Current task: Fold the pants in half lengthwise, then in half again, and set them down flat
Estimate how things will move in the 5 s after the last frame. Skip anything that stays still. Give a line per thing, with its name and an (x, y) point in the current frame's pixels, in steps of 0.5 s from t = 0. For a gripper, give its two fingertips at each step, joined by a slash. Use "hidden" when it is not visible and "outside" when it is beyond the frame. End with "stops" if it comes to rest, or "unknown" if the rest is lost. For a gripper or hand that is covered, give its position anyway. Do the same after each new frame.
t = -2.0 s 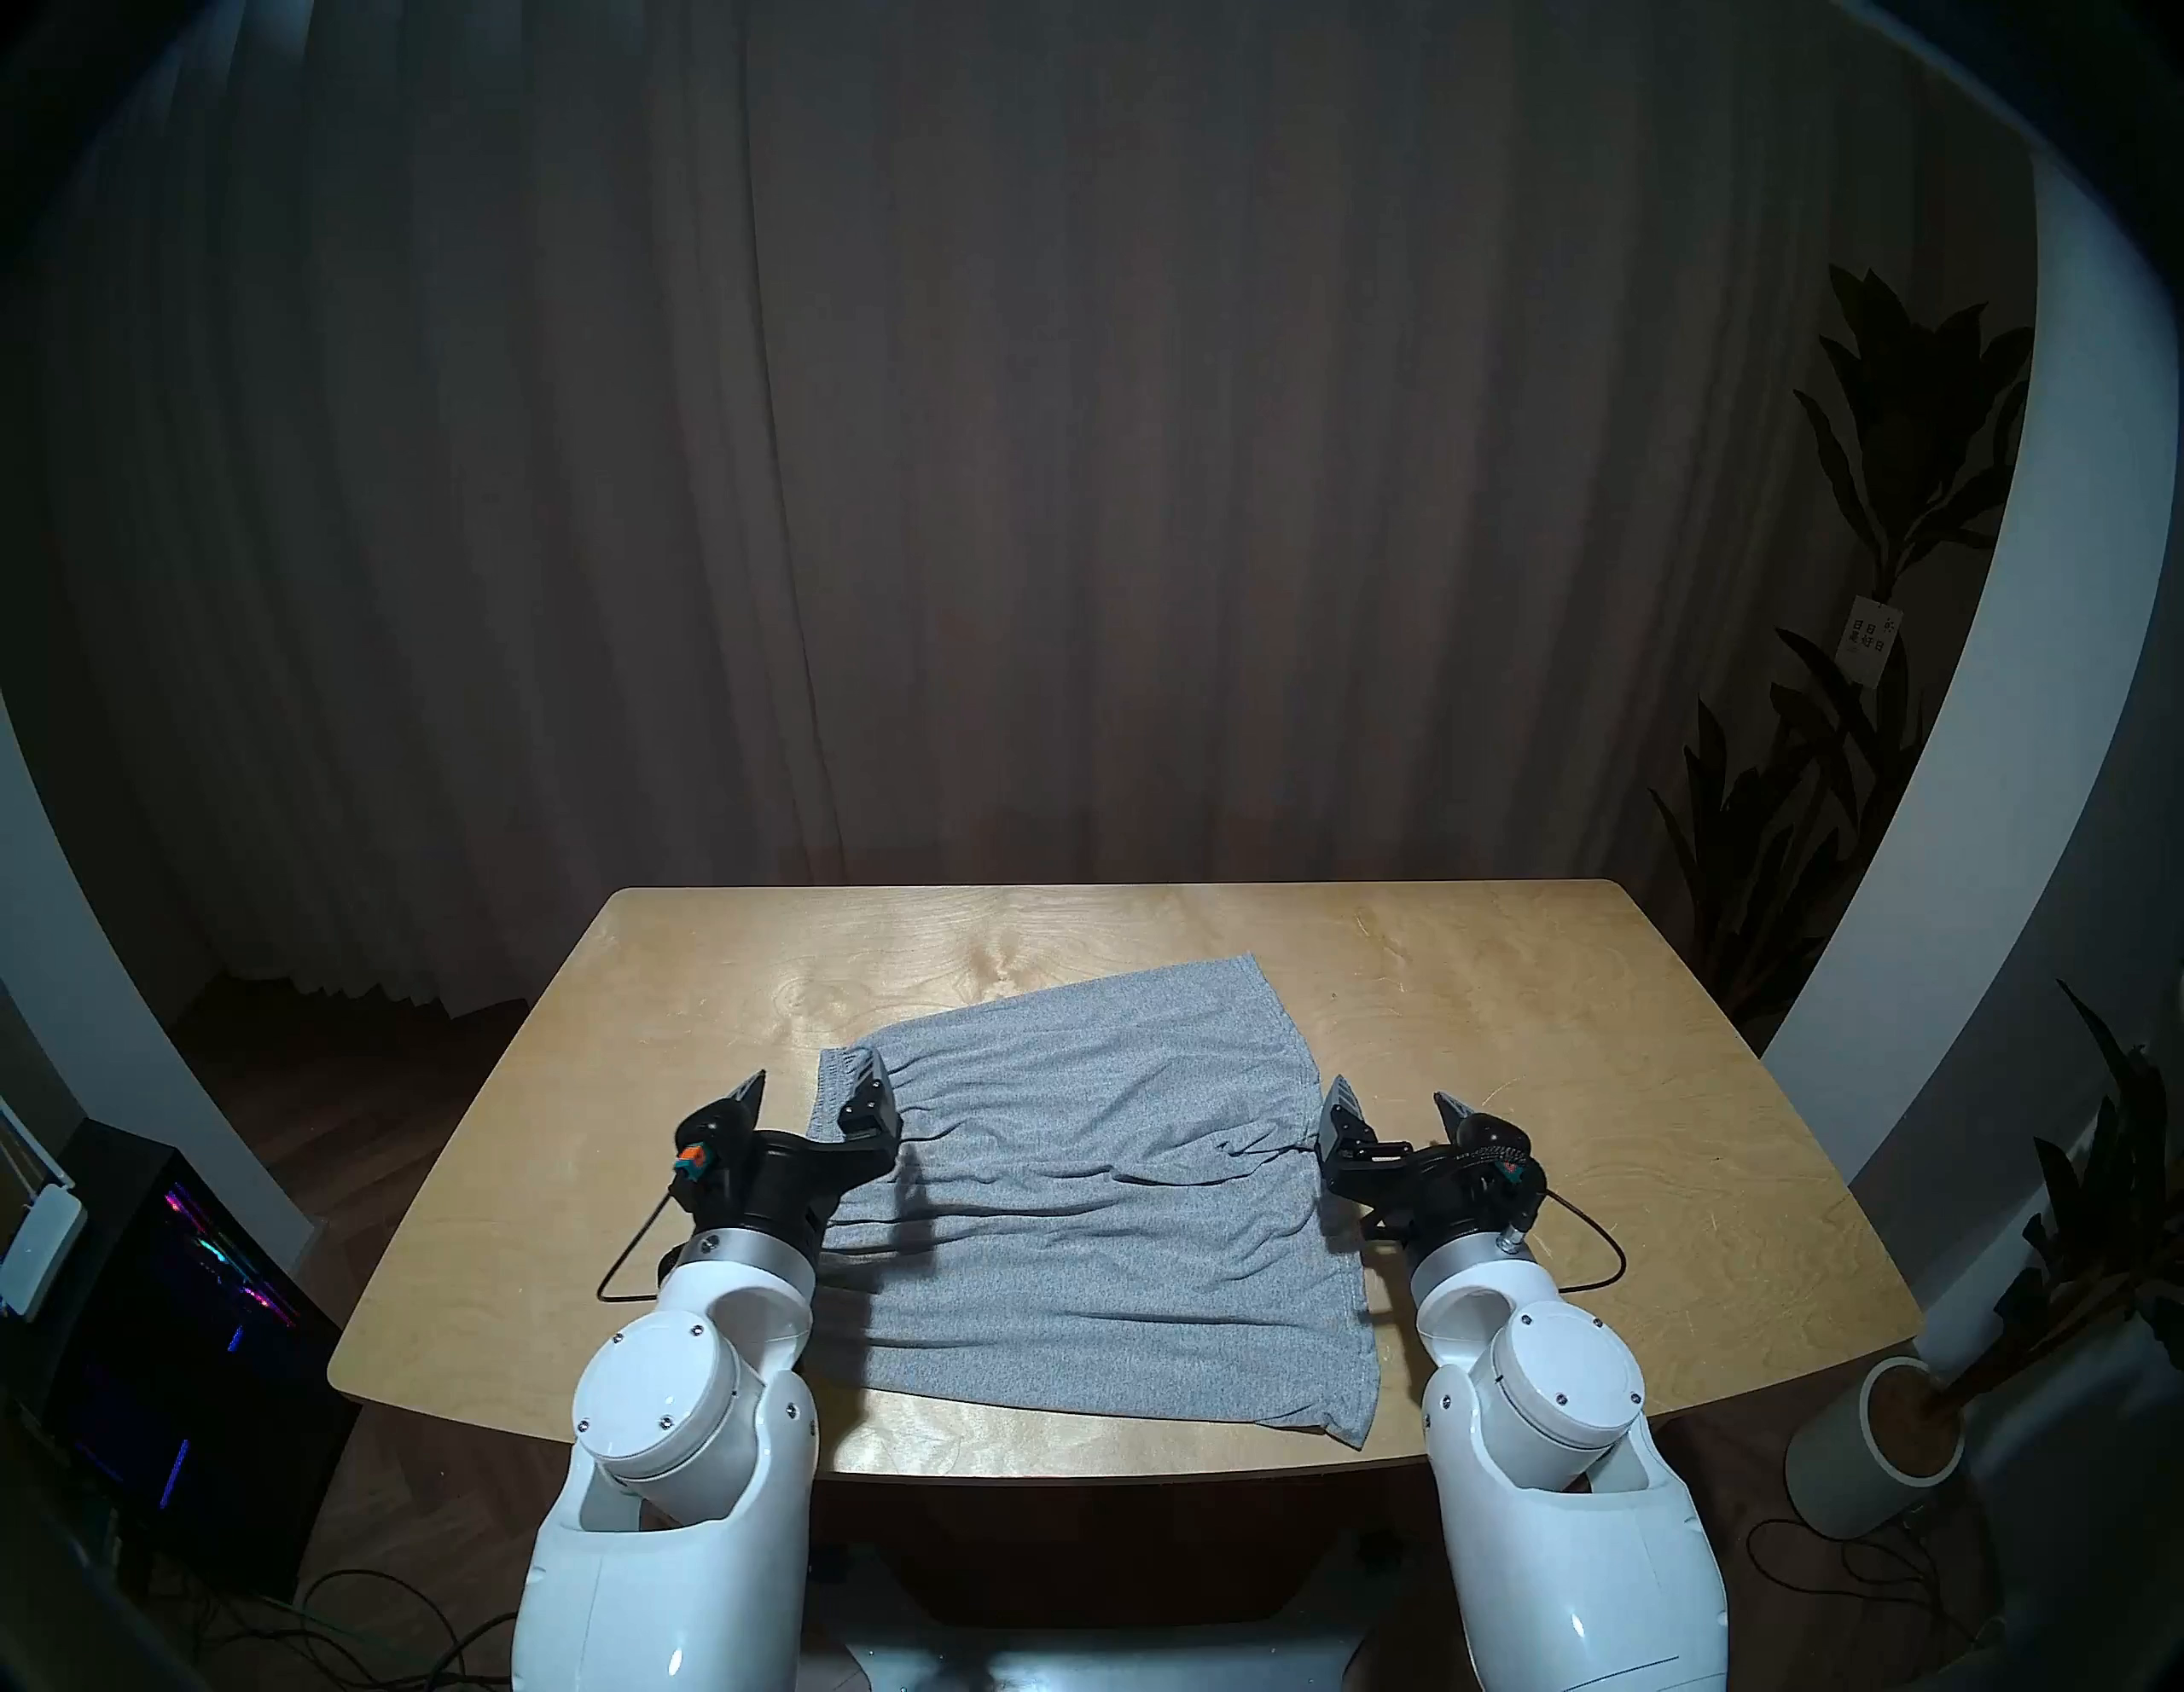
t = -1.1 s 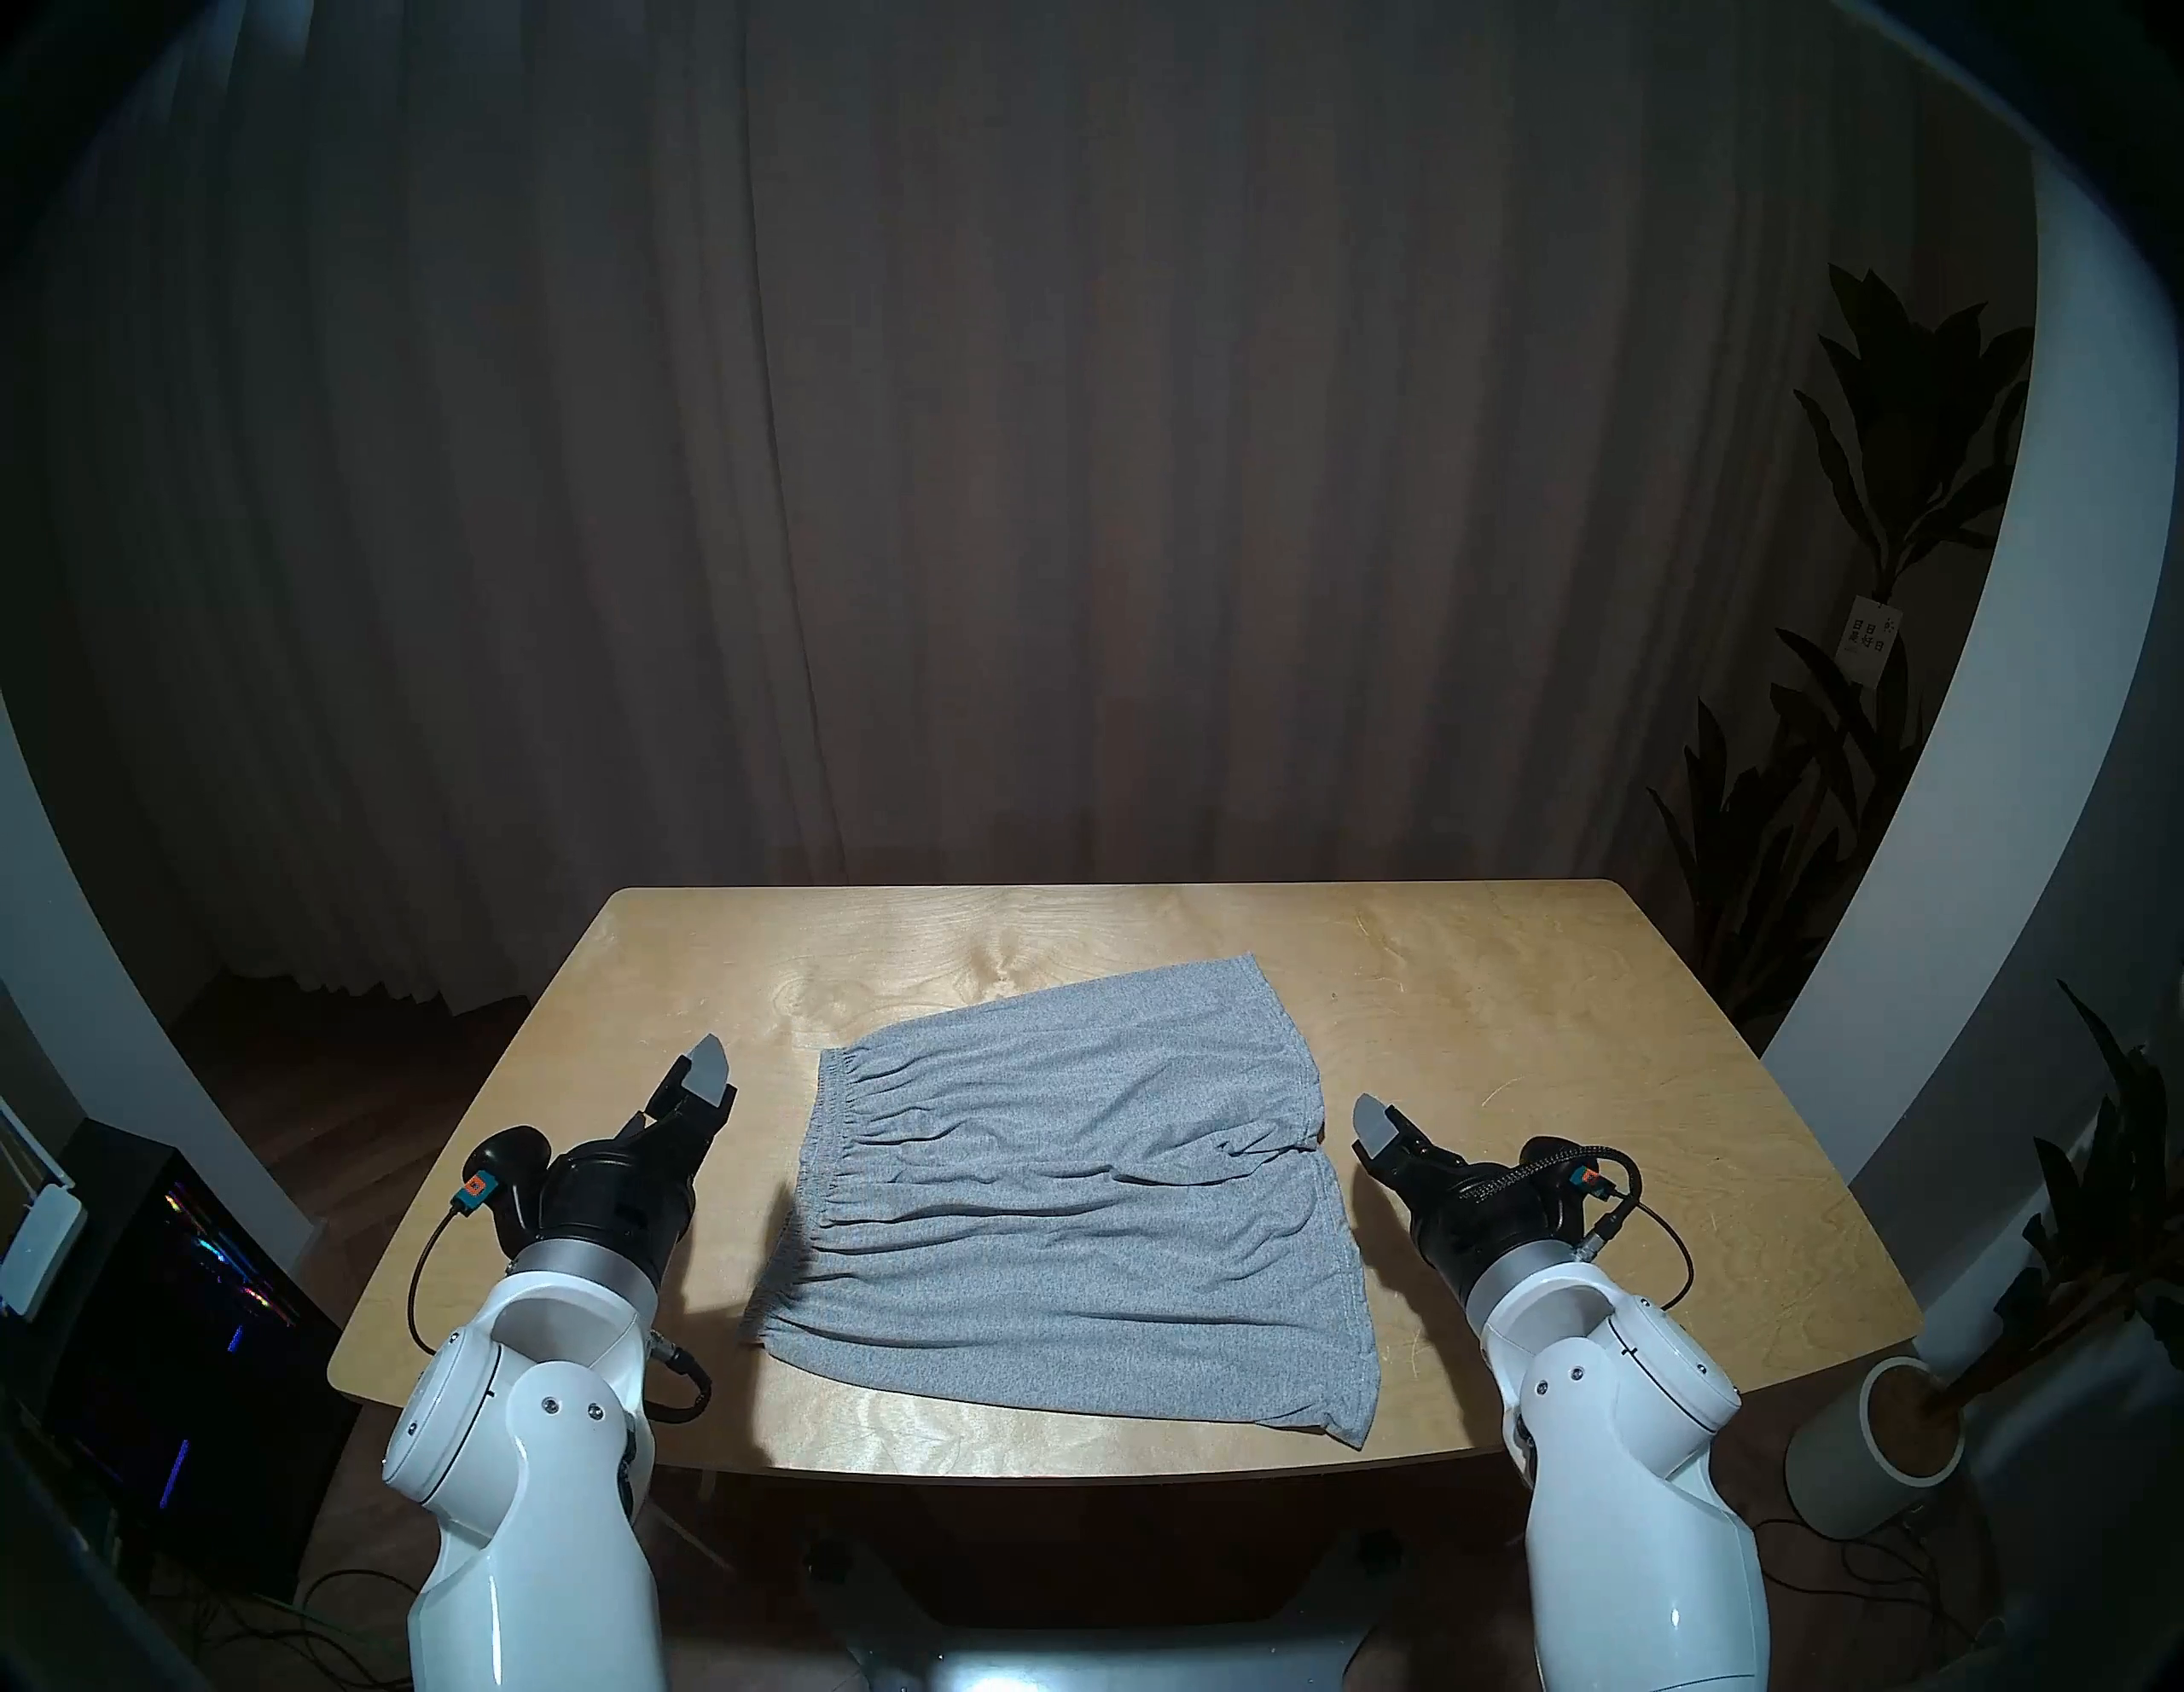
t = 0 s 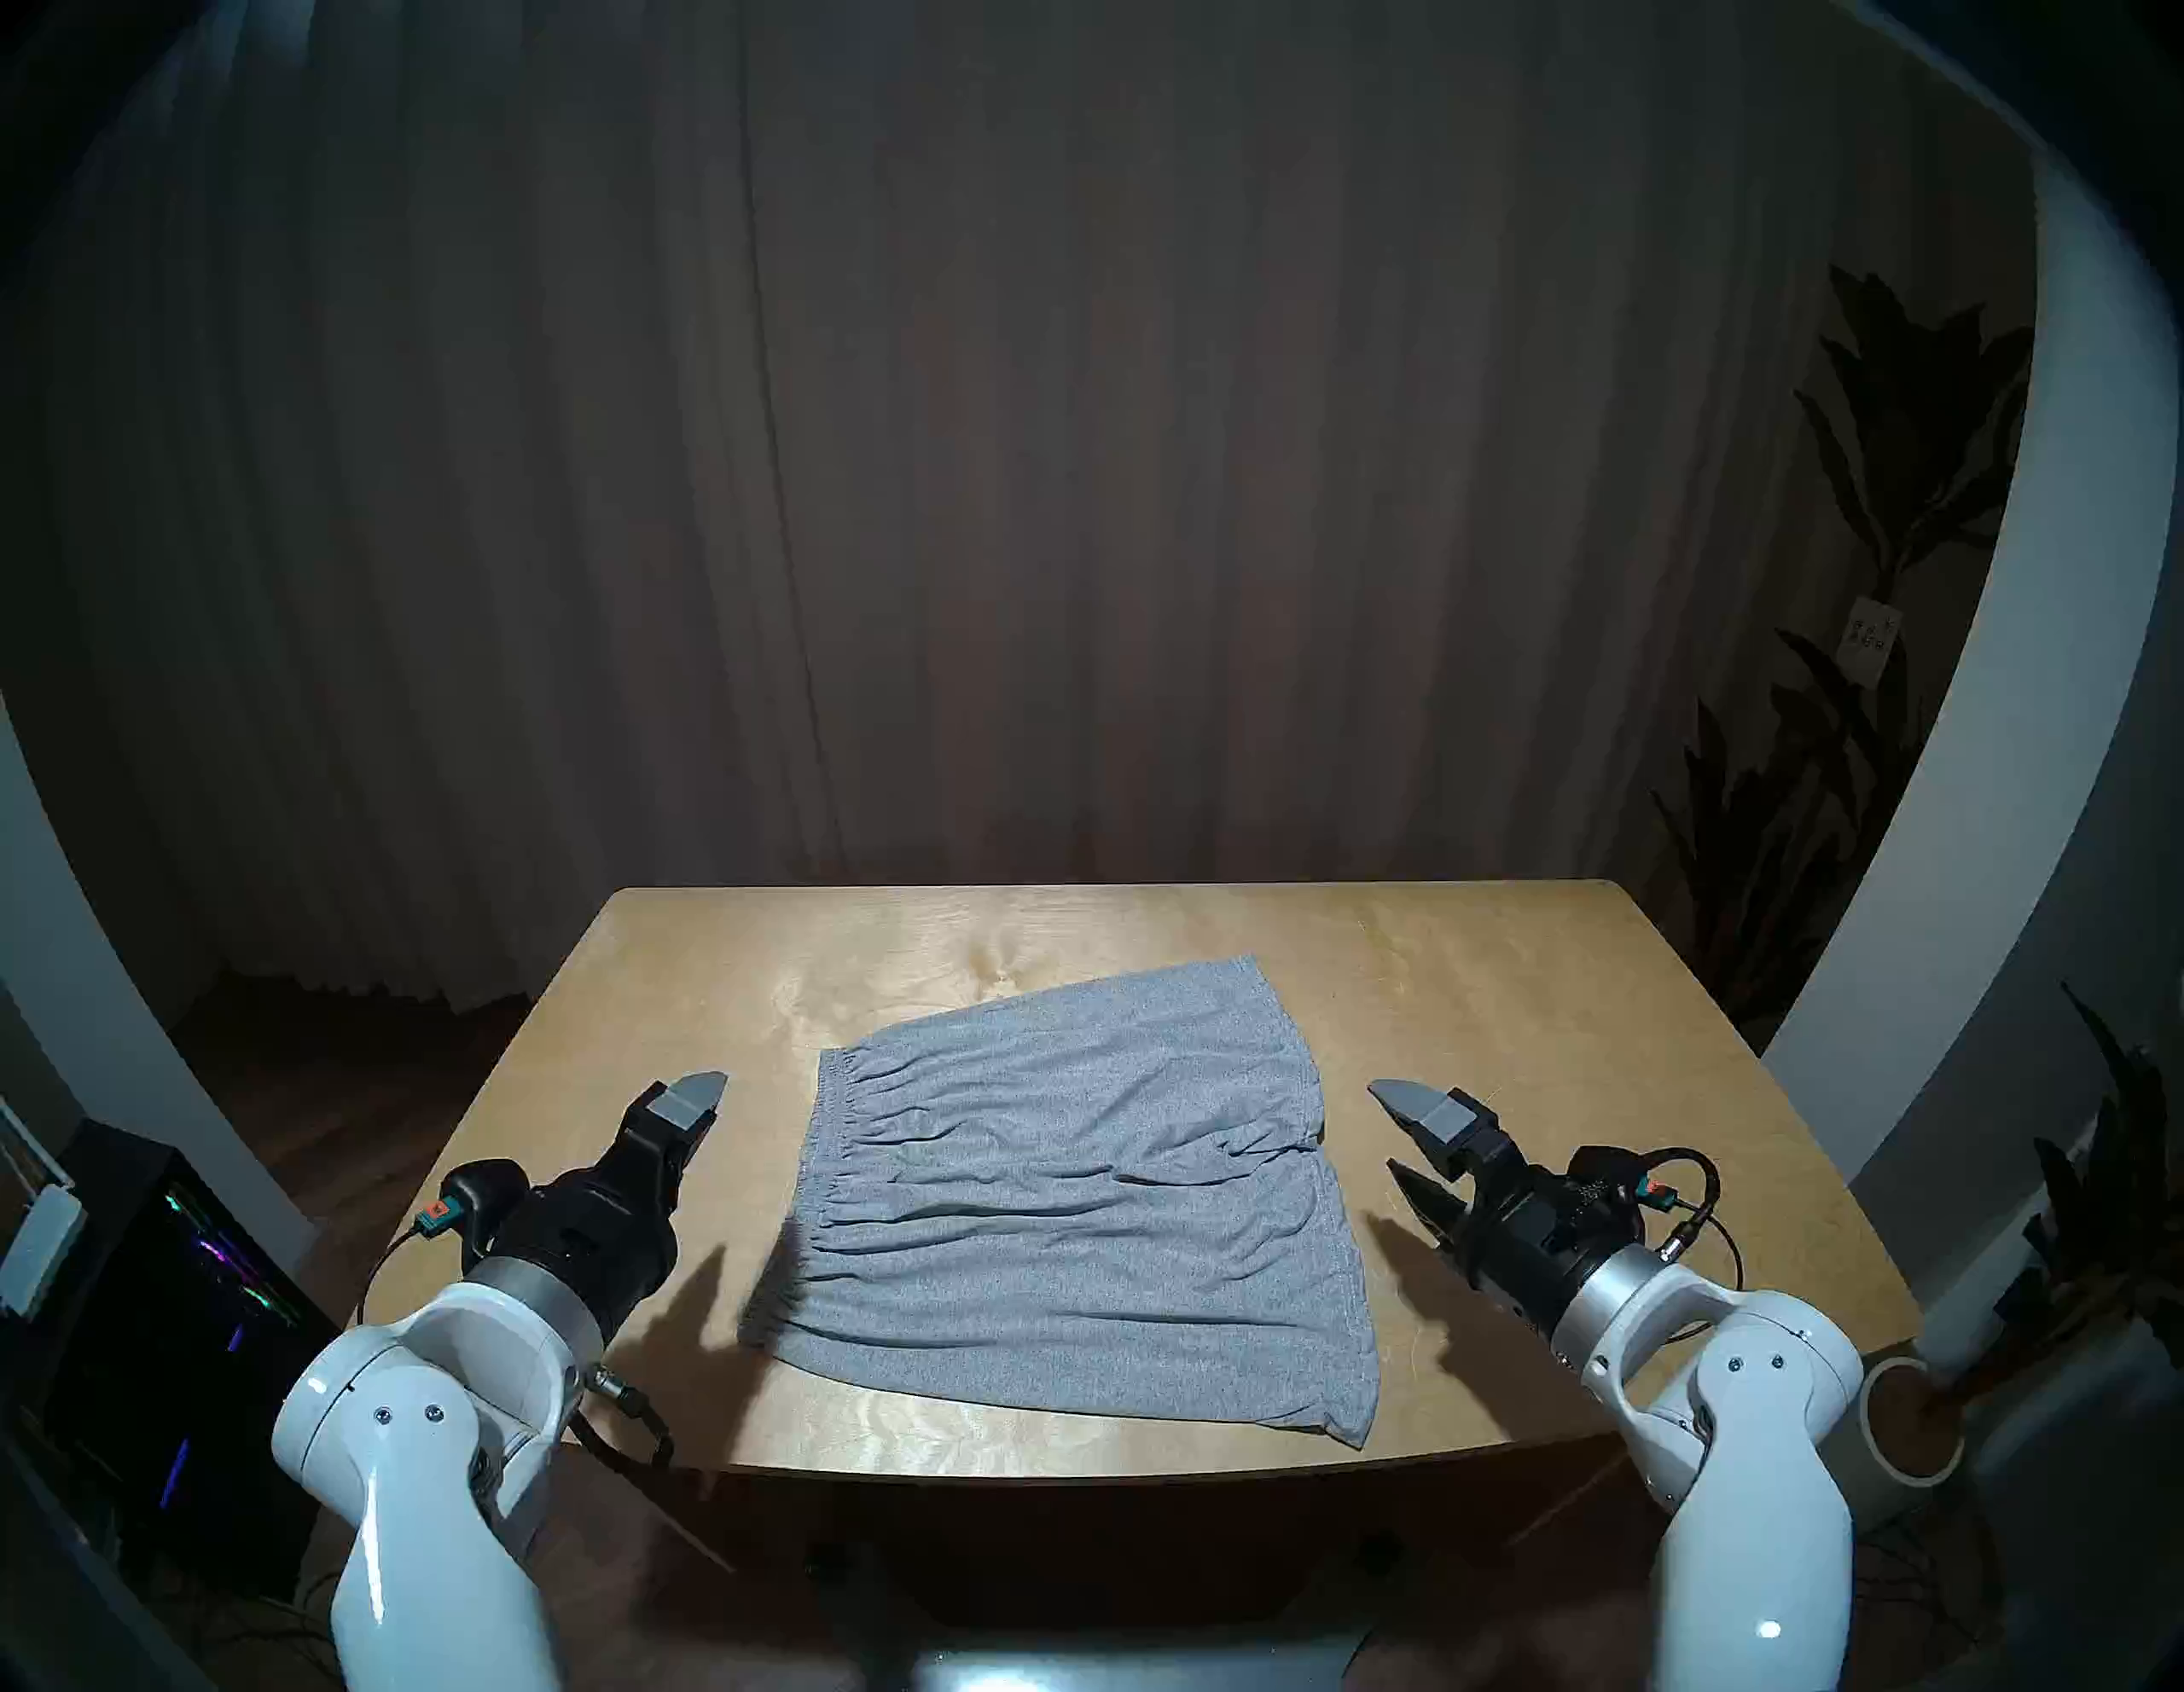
robot's left gripper: (684, 1170)/(723, 1086) (659, 1253)/(701, 1165) (658, 1316)/(705, 1228) (657, 1334)/(707, 1246) (692, 1363)/(744, 1278) (698, 1346)/(751, 1265) (723, 1339)/(777, 1263) (759, 1340)/(814, 1271) (786, 1343)/(842, 1279) (807, 1334)/(849, 1286) (816, 1326)/(857, 1278)
robot's right gripper: (1387, 1161)/(1370, 1088) (1407, 1219)/(1401, 1136) (1439, 1266)/(1433, 1177) (1428, 1292)/(1421, 1197) (1396, 1328)/(1385, 1228) (1391, 1343)/(1379, 1238) (1368, 1364)/(1359, 1252) (1340, 1374)/(1335, 1256) (1308, 1374)/(1311, 1253) (1339, 1336)/(1329, 1216) (1331, 1364)/(1305, 1250)

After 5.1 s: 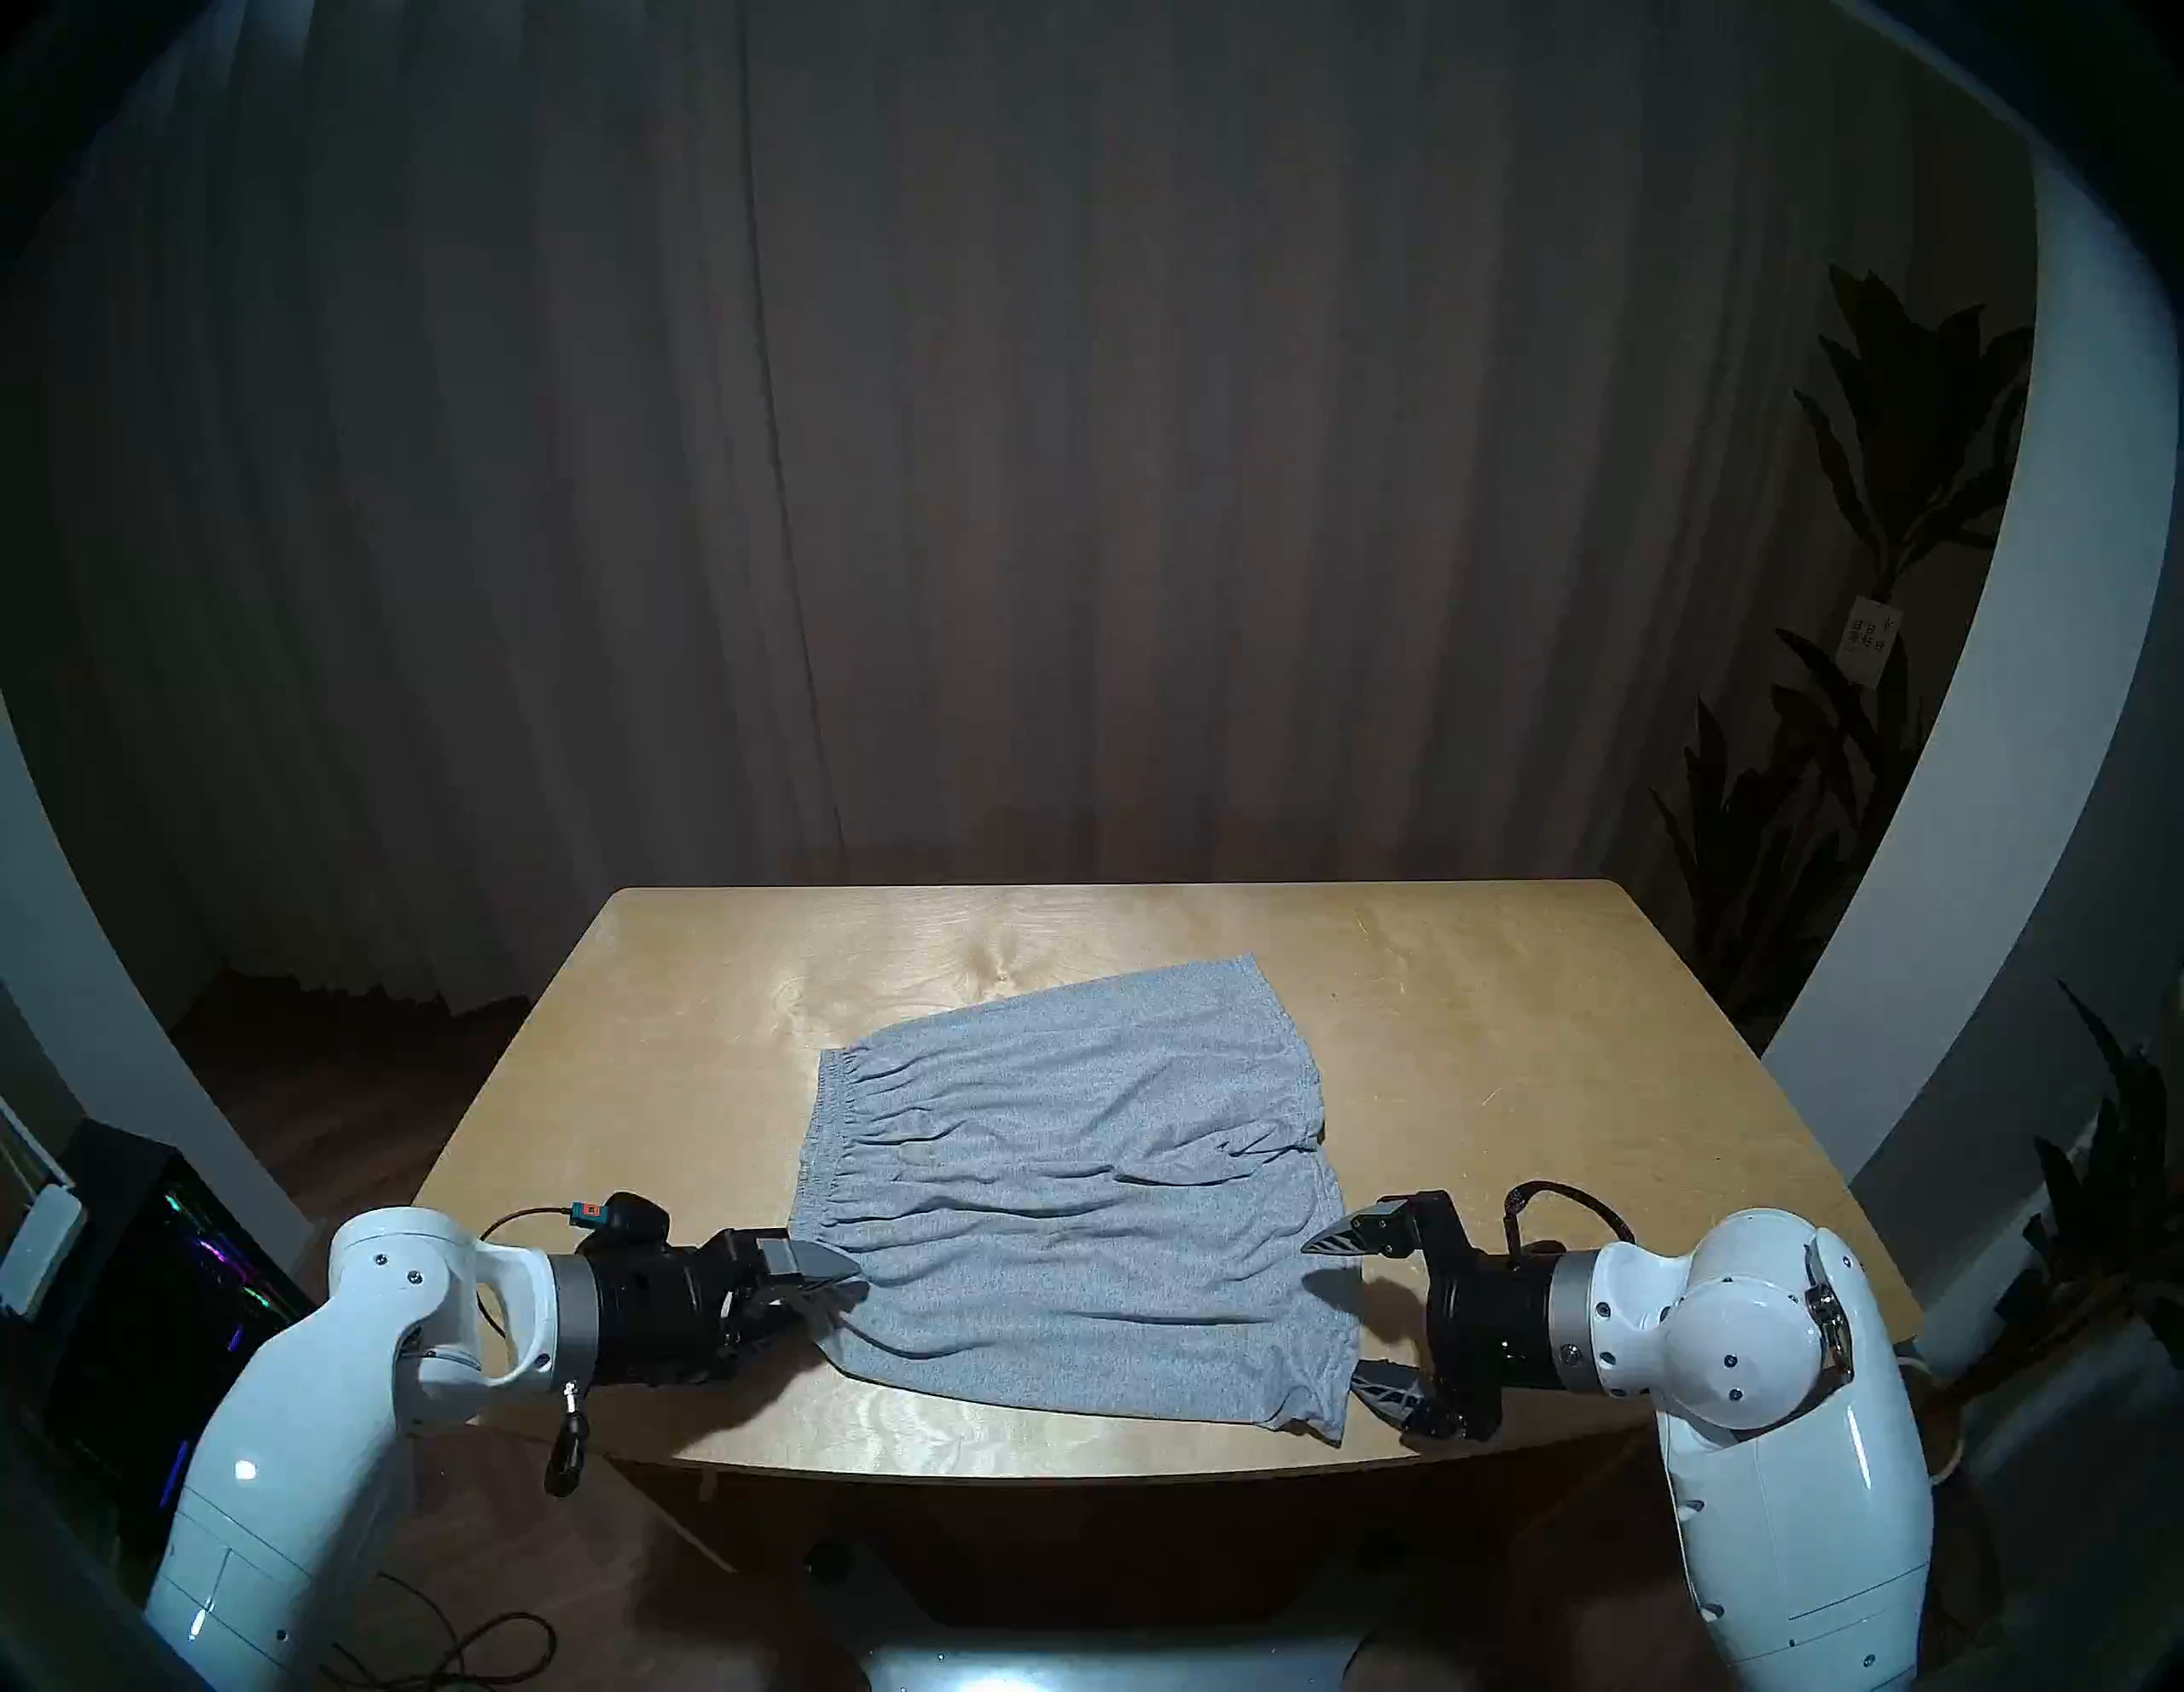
grey short pants: (1089, 1201) (1089, 1200) (1089, 1195) (1087, 1177) (1080, 1143) (1086, 1114) (1087, 1098) (1086, 1086) (1091, 1077) (1093, 1066) (1099, 1056)
robot's left gripper: (817, 1326)/(857, 1278) (820, 1327)/(856, 1285) (838, 1302)/(839, 1301) (828, 1300)/(830, 1297) (817, 1227)/(818, 1225) (830, 1167)/(831, 1165) (827, 1128)/(829, 1126) (817, 1089)/(819, 1087) (834, 1079)/(836, 1077) (838, 1059)/(840, 1057) (855, 1053)/(857, 1051)
robot's right gripper: (1330, 1365)/(1302, 1251) (1319, 1376)/(1292, 1297) (1324, 1331)/(1323, 1327) (1338, 1278)/(1337, 1274) (1334, 1206)/(1334, 1203) (1327, 1133)/(1327, 1129) (1306, 1065)/(1306, 1061) (1280, 1033)/(1280, 1030) (1280, 982)/(1280, 979) (1273, 948)/(1272, 945) (1279, 924)/(1278, 921)

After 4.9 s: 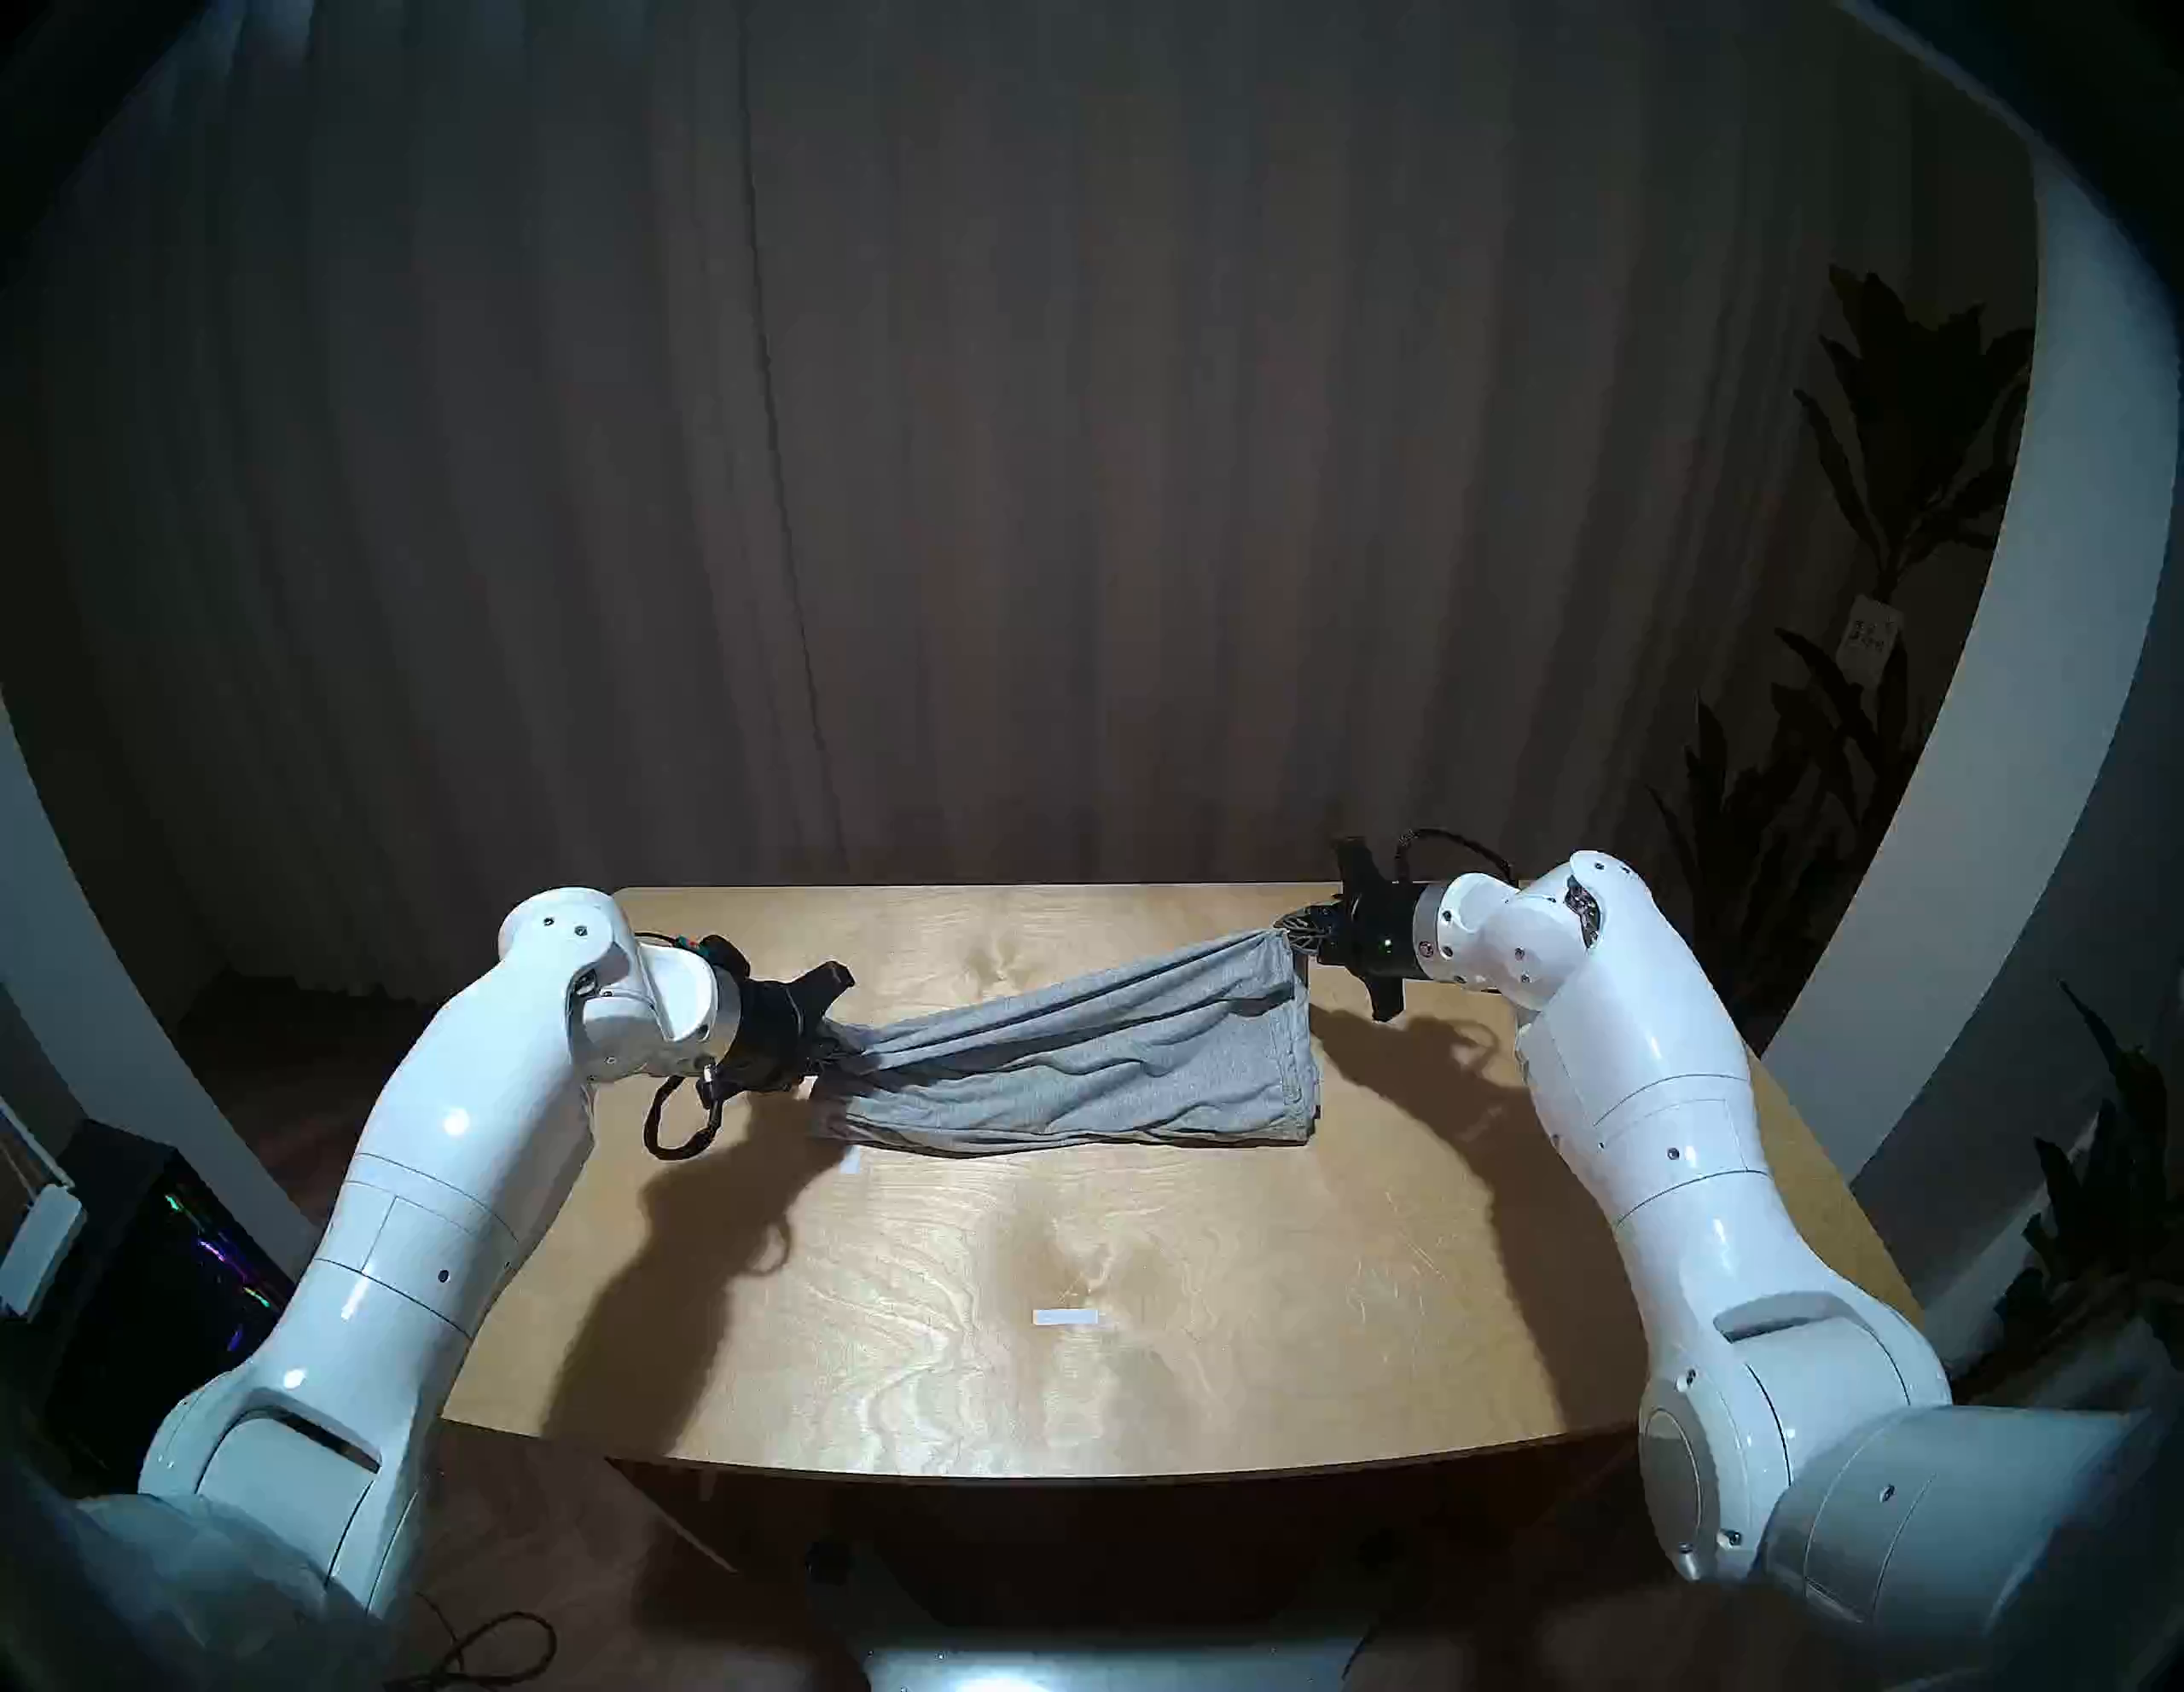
robot's left gripper: (856, 1058)/(858, 1057) (846, 1040)/(849, 1038) (804, 1065)/(873, 1013) (785, 1007)/(854, 954) (728, 932)/(794, 873) (739, 994)/(809, 939) (745, 1071)/(811, 1011) (781, 1114)/(830, 1039) (802, 1117)/(828, 1029) (831, 1142)/(852, 1049) (812, 1170)/(822, 1075)
robot's right gripper: (1278, 927)/(1277, 925) (1268, 927)/(1267, 925) (1270, 929)/(1267, 921) (1272, 944)/(1240, 870) (1287, 900)/(1254, 825) (1311, 983)/(1279, 906) (1331, 995)/(1309, 915) (1319, 990)/(1305, 908) (1339, 952)/(1334, 867) (1371, 941)/(1371, 854) (1388, 963)/(1384, 872)

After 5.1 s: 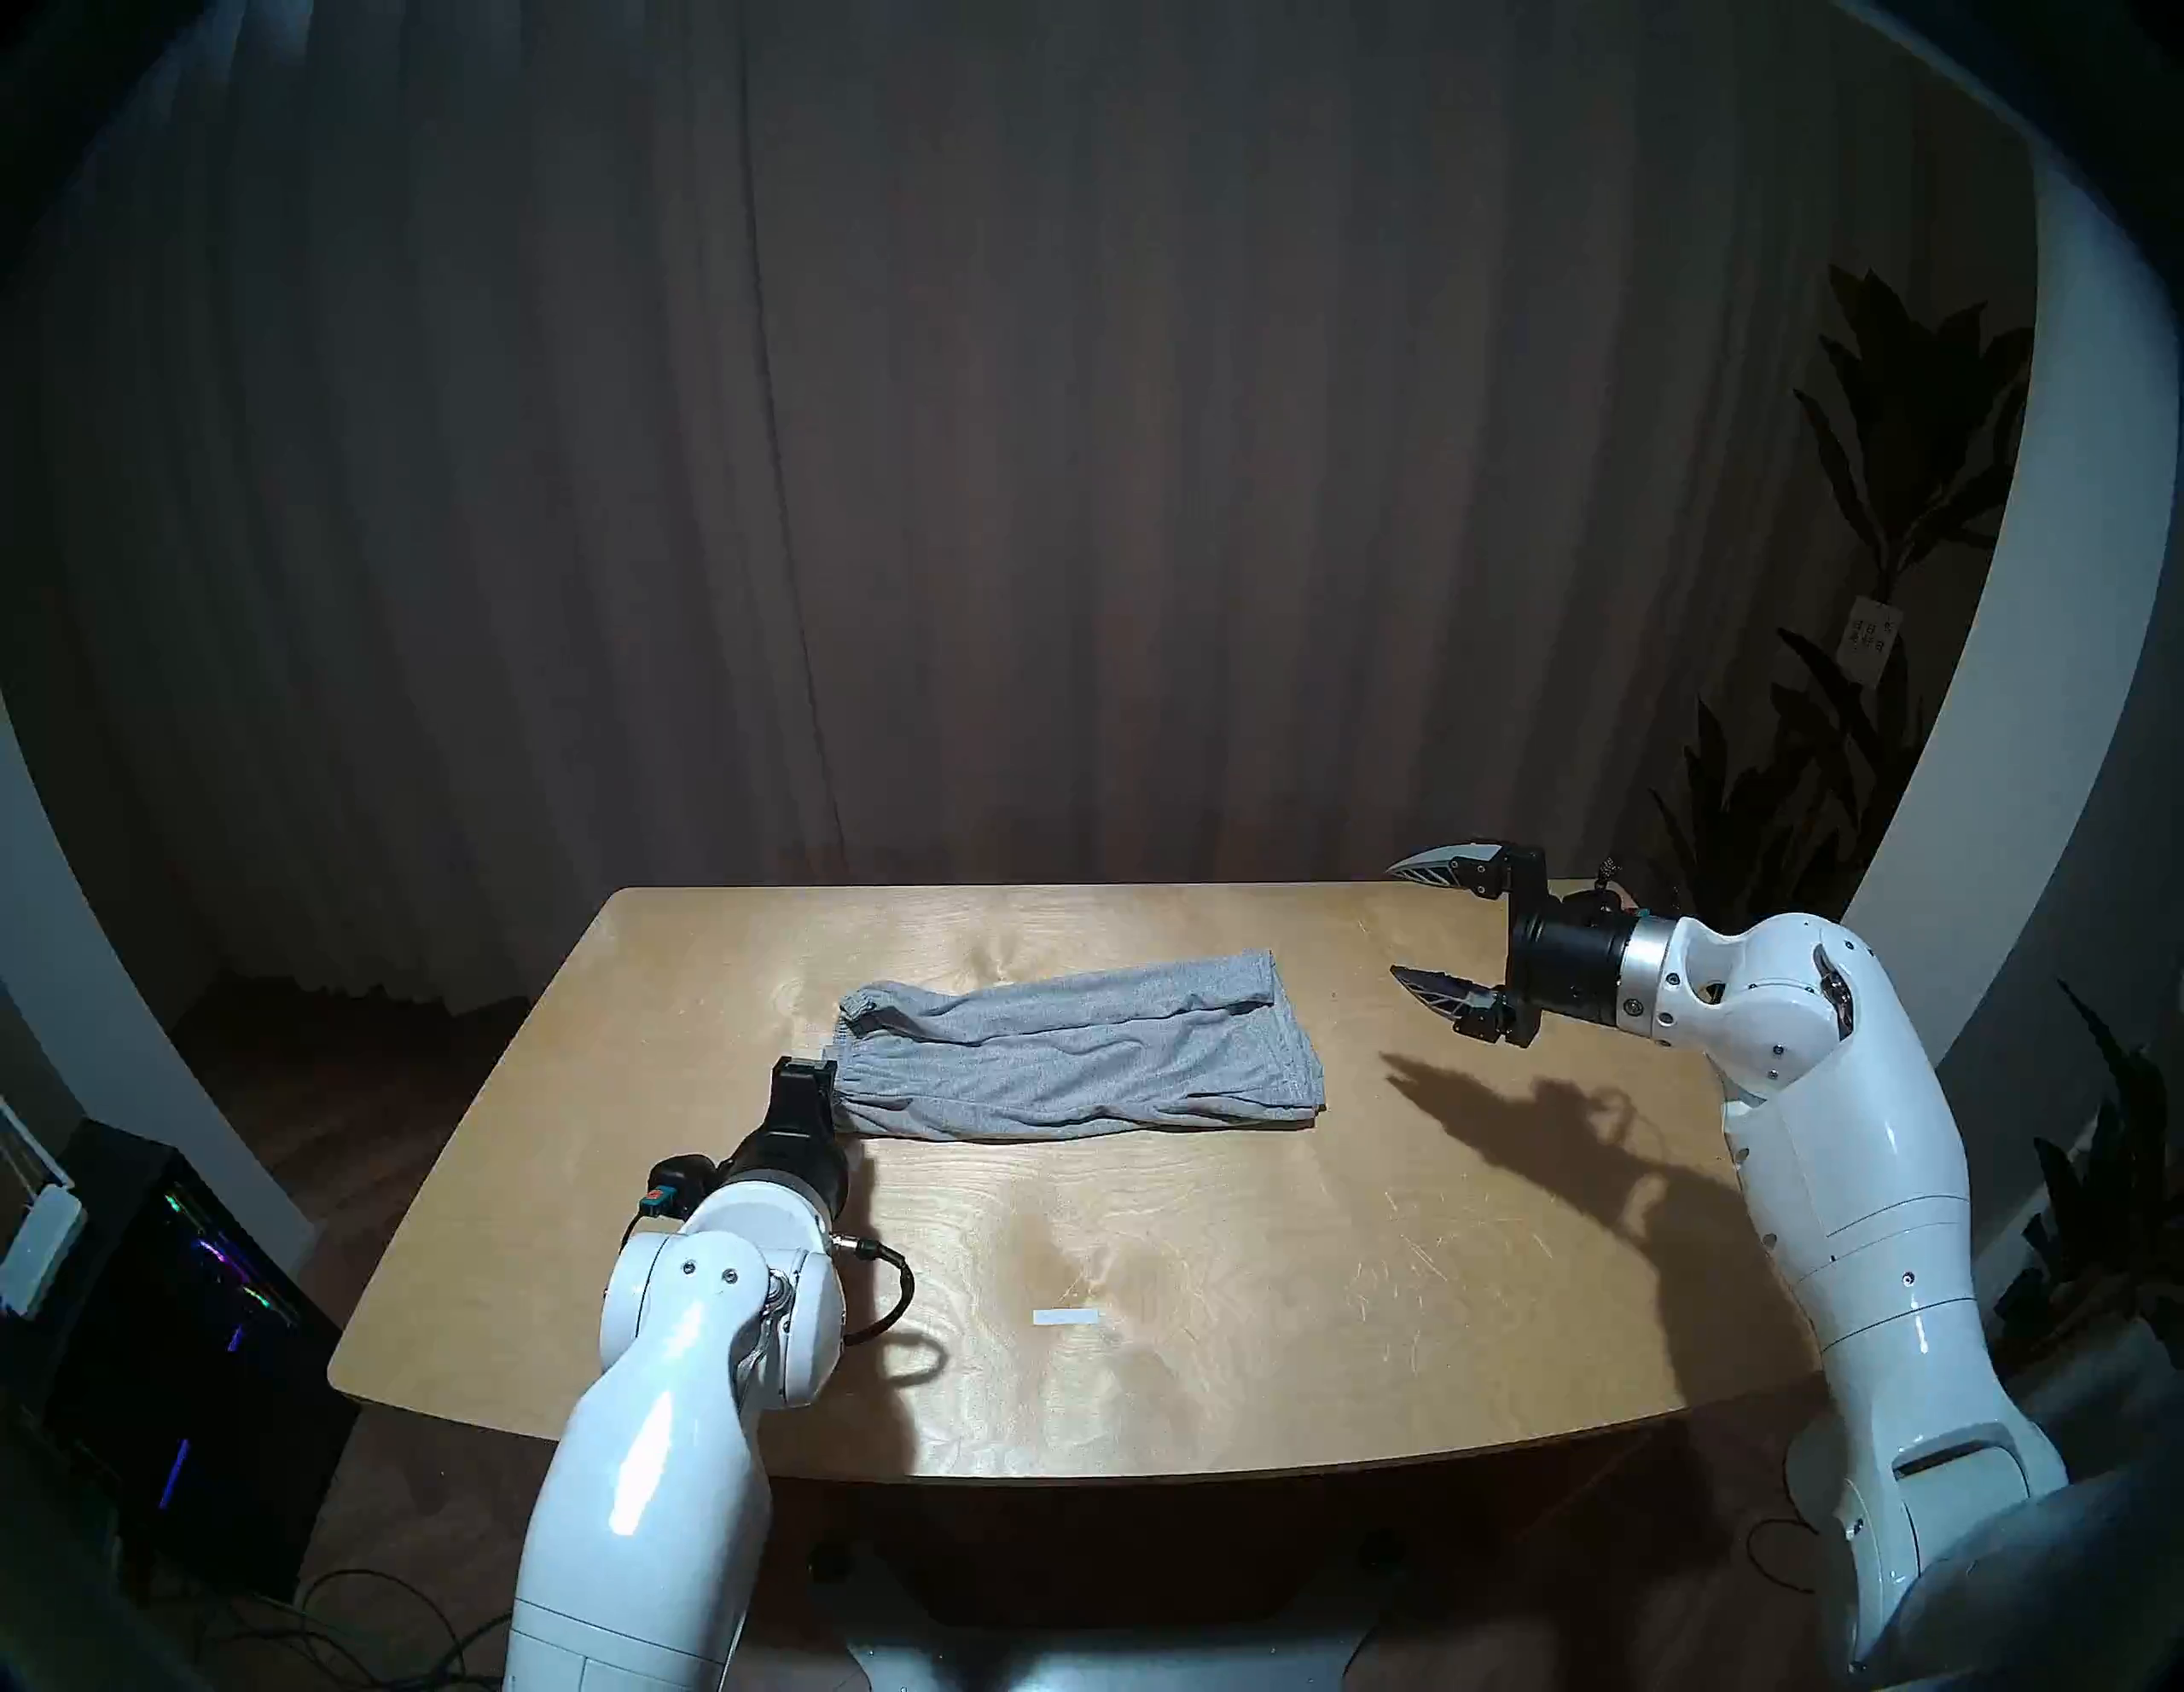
grey short pants: (1075, 1054) (1076, 1054) (1080, 1053) (1086, 1051) (1088, 1051) (1099, 1046) (1130, 1039) (1160, 1034) (1178, 1032) (1189, 1033) (1202, 1039)
robot's left gripper: (816, 1166)/(825, 1072) (819, 1148)/(827, 1057) (844, 1129)/(855, 1041) (856, 1121)/(868, 1041) (867, 1085)/(868, 1082) (884, 1016)/(885, 1014) (989, 965)/(990, 963) (1102, 960)/(1104, 958) (1181, 940)/(1183, 938) (1239, 957)/(1241, 956) (1286, 985)/(1289, 984)
robot's right gripper: (1392, 965)/(1389, 873) (1402, 964)/(1399, 868) (1409, 947)/(1410, 849) (1418, 952)/(1420, 854) (1431, 960)/(1436, 861) (1439, 978)/(1446, 879) (1453, 985)/(1464, 886) (1484, 1000)/(1501, 902) (1526, 1011)/(1545, 914) (1544, 1014)/(1566, 917) (1556, 1019)/(1578, 922)

